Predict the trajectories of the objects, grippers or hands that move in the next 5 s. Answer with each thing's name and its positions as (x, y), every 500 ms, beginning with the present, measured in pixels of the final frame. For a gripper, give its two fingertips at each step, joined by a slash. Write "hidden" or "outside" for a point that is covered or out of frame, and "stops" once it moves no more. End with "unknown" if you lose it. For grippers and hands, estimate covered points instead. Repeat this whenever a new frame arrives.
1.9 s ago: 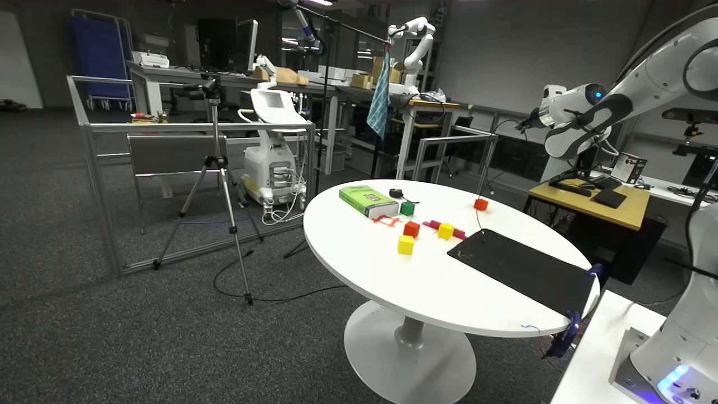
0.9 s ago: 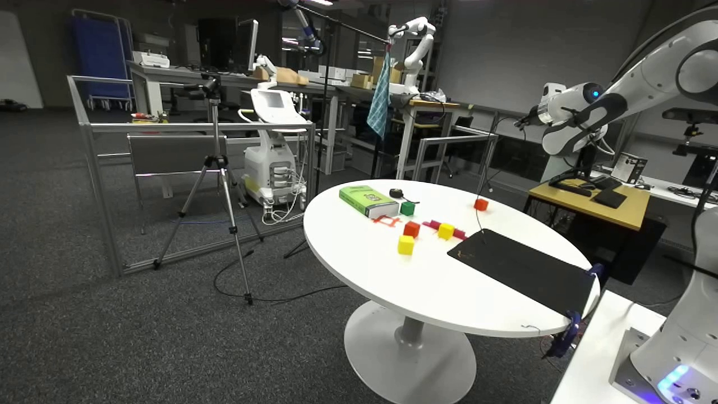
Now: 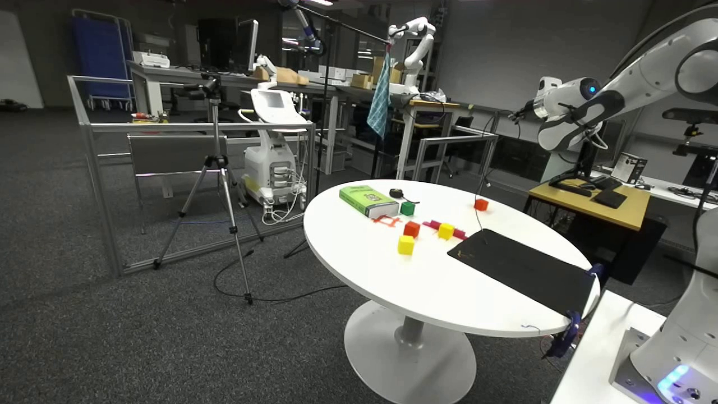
thin black cable: (492, 159) (485, 117) (485, 139) (486, 164) (492, 181) (497, 188) (498, 193) (496, 196) (499, 198) (498, 206) (488, 225)
gripper: (511, 116)/(510, 117) (501, 76)/(501, 77) (486, 70)/(485, 71) (496, 113)/(495, 114) (503, 135)/(503, 136) (502, 151)/(502, 151) (498, 154)/(498, 155) (495, 158)/(495, 158) (496, 163)/(496, 163) (506, 161)/(505, 163) (514, 154)/(508, 166)

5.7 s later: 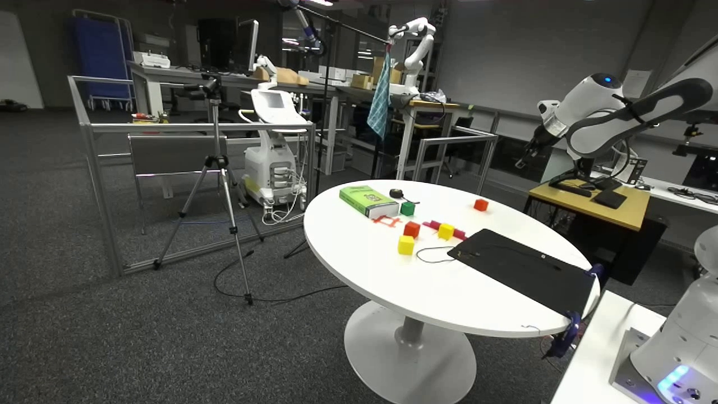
gripper: (525, 149)/(518, 165) (530, 151)/(522, 165) (529, 161)/(522, 176) (524, 185)/(520, 200) (513, 200)/(514, 215) (515, 200)/(516, 215) (513, 208)/(515, 223) (498, 222)/(503, 237) (485, 225)/(492, 240) (484, 226)/(492, 240) (481, 231)/(490, 245)

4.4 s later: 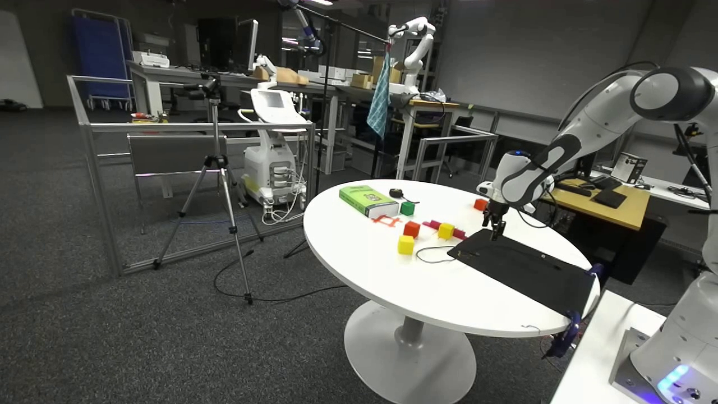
thin black cable: (473, 252) (473, 252) (473, 252) (473, 252) (473, 252) (473, 252) (474, 247) (477, 238) (479, 229) (479, 220) (480, 216)
gripper: (484, 226)/(492, 240) (482, 230)/(491, 243) (477, 233)/(488, 247) (479, 232)/(492, 245) (479, 239)/(492, 252) (478, 242)/(484, 248) (480, 242)/(481, 243) (488, 226)/(489, 226) (497, 211)/(497, 211) (499, 193)/(499, 194) (497, 188)/(497, 189)

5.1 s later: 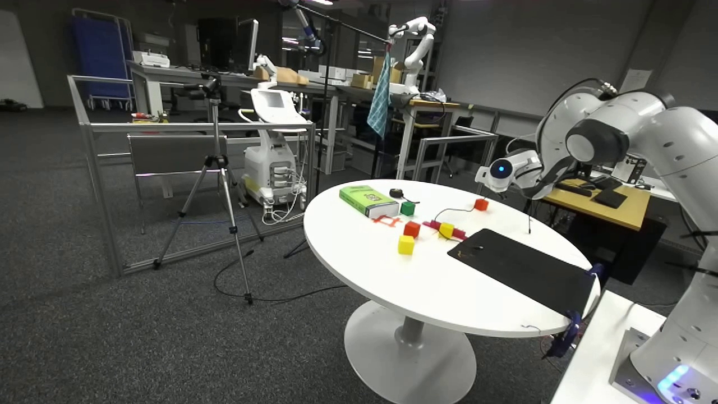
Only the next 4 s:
thin black cable: (480, 215) (484, 218) (475, 228) stops
gripper: (497, 190)/(497, 191) (503, 195)/(503, 195) (500, 189)/(503, 196) (494, 187)/(501, 203) (498, 204)/(503, 222) (502, 208)/(504, 224) (508, 196)/(505, 205) (507, 191)/(503, 198) (505, 190)/(500, 196)

